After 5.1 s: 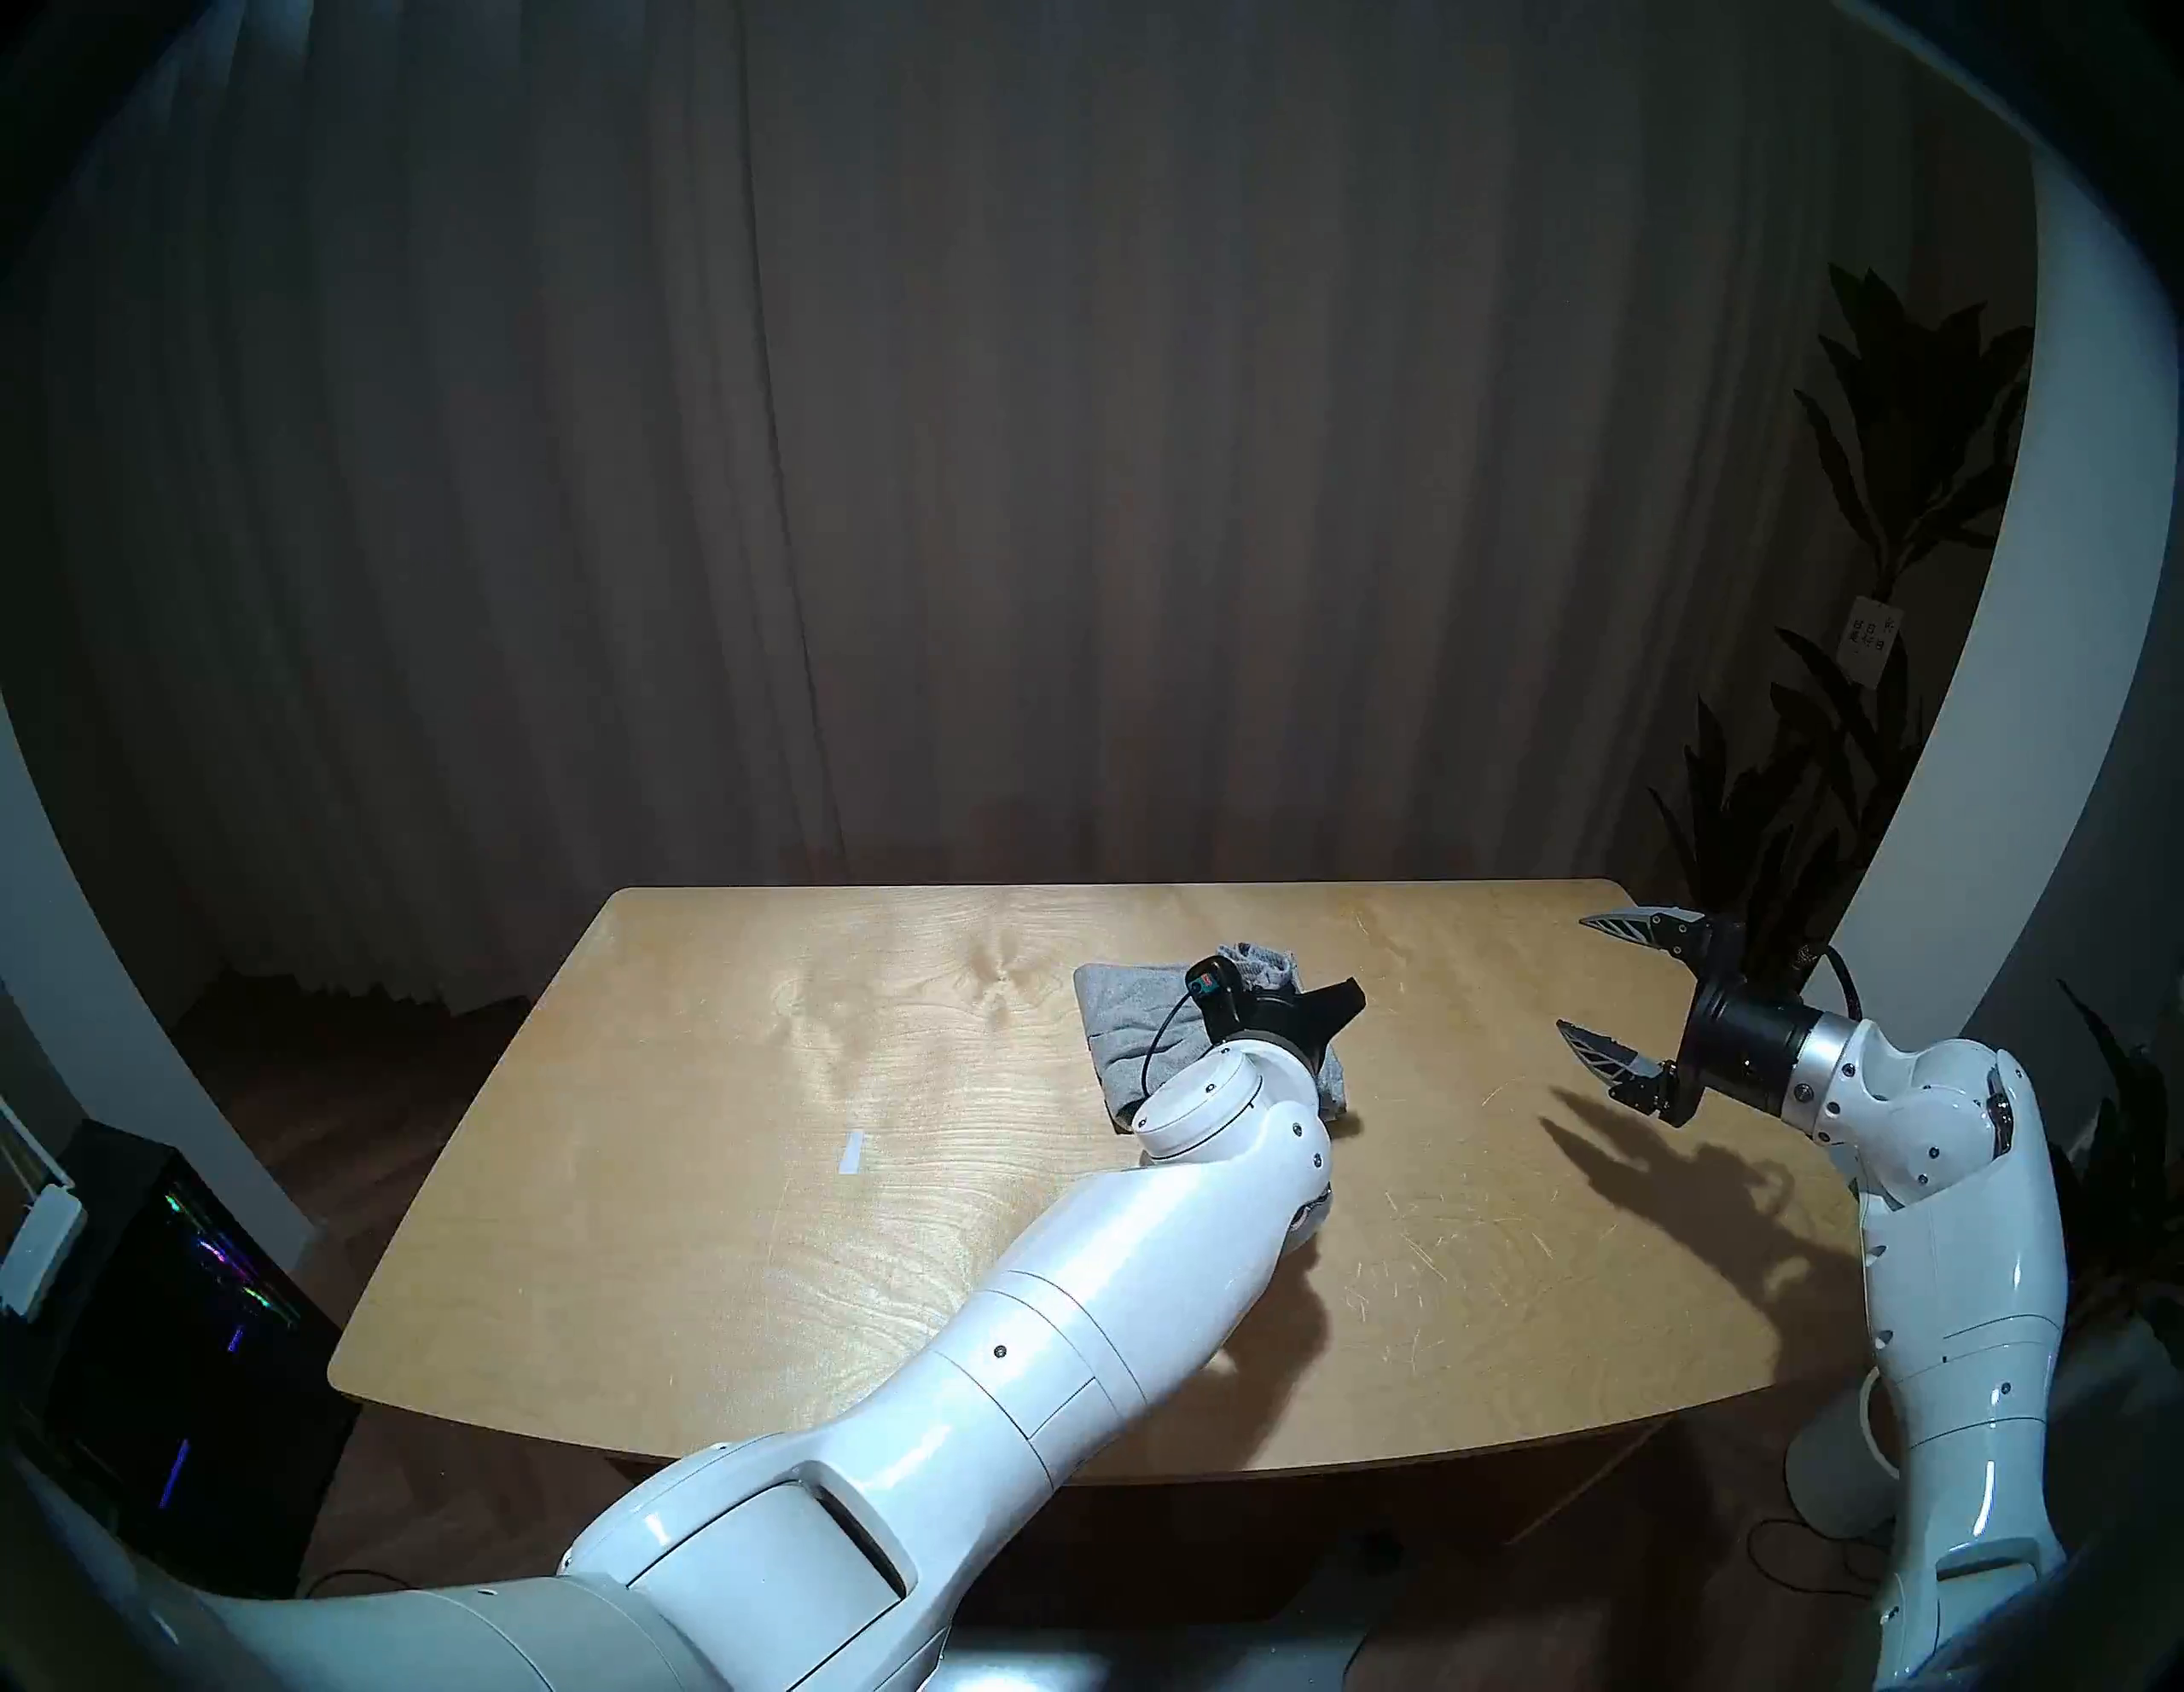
robot's left gripper: (1291, 994)/(1294, 993) (1270, 1015)/(1345, 979) (1266, 917)/(1351, 877) (1018, 810)/(1103, 774) (808, 787)/(899, 760) (753, 801)/(850, 795) (743, 806)/(842, 817) (741, 804)/(839, 823) (743, 819)/(838, 840) (738, 837)/(828, 852) (731, 842)/(817, 847)
robot's right gripper: (1558, 1019)/(1581, 922) (1565, 1019)/(1588, 923) (1547, 1017)/(1566, 922) (1497, 961)/(1505, 865) (1438, 930)/(1428, 839) (1417, 906)/(1389, 823) (1435, 907)/(1391, 834) (1437, 906)/(1383, 842) (1436, 883)/(1376, 827) (1422, 870)/(1360, 822) (1431, 863)/(1370, 825)

